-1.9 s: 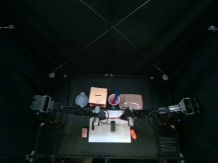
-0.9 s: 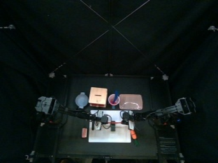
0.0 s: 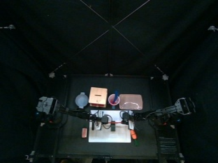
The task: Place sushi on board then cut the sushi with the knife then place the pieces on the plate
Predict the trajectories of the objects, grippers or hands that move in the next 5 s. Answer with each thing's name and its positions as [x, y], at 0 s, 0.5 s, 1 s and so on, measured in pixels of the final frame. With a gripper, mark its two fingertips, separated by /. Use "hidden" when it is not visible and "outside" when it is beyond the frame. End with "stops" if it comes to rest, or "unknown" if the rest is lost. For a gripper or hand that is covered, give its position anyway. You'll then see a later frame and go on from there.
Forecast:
dark green sushi piece: [113, 123] [113, 123] [113, 121] [113, 119] stops

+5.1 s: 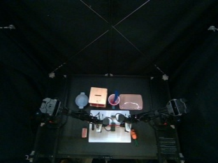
red knife: [117, 126] [117, 125] [117, 124] [118, 124] [118, 127] [118, 127] [118, 127] [118, 127] [118, 128] [117, 129] [117, 131]
robot's left gripper: [106, 125]/[106, 127] [107, 123]/[106, 126] [107, 122]/[106, 125] [107, 123]/[107, 125] [107, 127]/[106, 129] [107, 127]/[106, 130] [107, 127]/[106, 130] [107, 127]/[106, 130] [107, 127]/[106, 130] [106, 128]/[106, 130] [106, 130]/[105, 132]
robot's right gripper: [123, 127]/[124, 126] [123, 125]/[123, 124] [123, 124]/[123, 123] [122, 124]/[122, 124] [123, 128]/[123, 127] [123, 128]/[123, 127] [123, 128]/[123, 127] [123, 128]/[123, 127] [123, 128]/[123, 128] [123, 130]/[123, 129] [123, 132]/[123, 132]

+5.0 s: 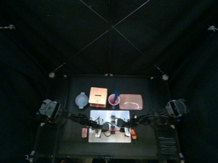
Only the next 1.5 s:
red knife: [117, 131] [117, 131] [120, 130] [122, 130]
robot's left gripper: [106, 130]/[105, 132] [106, 130]/[106, 132] [107, 127]/[106, 132] [108, 123]/[106, 130]
robot's right gripper: [123, 132]/[123, 132] [122, 132]/[122, 132] [124, 131]/[124, 131] [130, 129]/[130, 128]

